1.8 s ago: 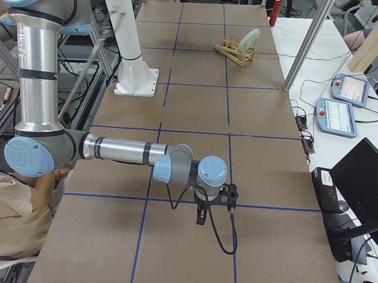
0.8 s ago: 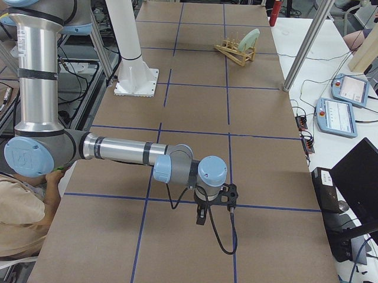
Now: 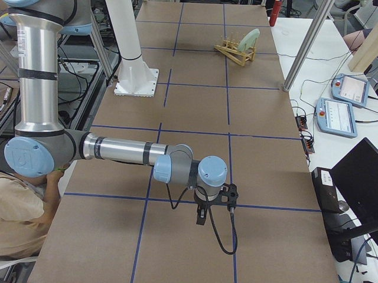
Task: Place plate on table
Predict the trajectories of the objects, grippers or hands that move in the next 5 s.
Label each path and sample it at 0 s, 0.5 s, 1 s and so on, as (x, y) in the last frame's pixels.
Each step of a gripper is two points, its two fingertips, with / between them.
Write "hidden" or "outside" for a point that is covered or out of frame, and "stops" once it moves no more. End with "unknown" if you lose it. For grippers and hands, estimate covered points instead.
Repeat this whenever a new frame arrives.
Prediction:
pale green plate: (249, 40) (249, 40) (249, 40) (249, 40) (249, 40) (249, 40) (249, 37) (251, 27) (242, 30) (222, 48) (207, 55)
right gripper: outside outside outside (247, 22)/(255, 18) (250, 31)/(258, 25) (252, 31)/(257, 28) (254, 28)/(256, 27) (256, 17)/(258, 15) (248, 22)/(250, 20) (229, 46)/(231, 45) (214, 61)/(216, 60)

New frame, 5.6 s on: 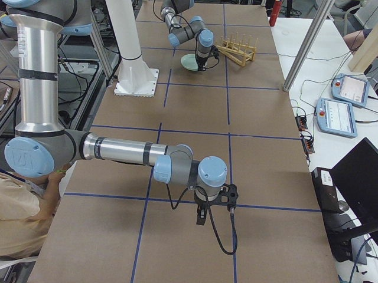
right gripper: (201, 71)/(203, 70) (196, 74)/(199, 73) (207, 67)/(210, 65) outside outside outside outside outside outside outside outside

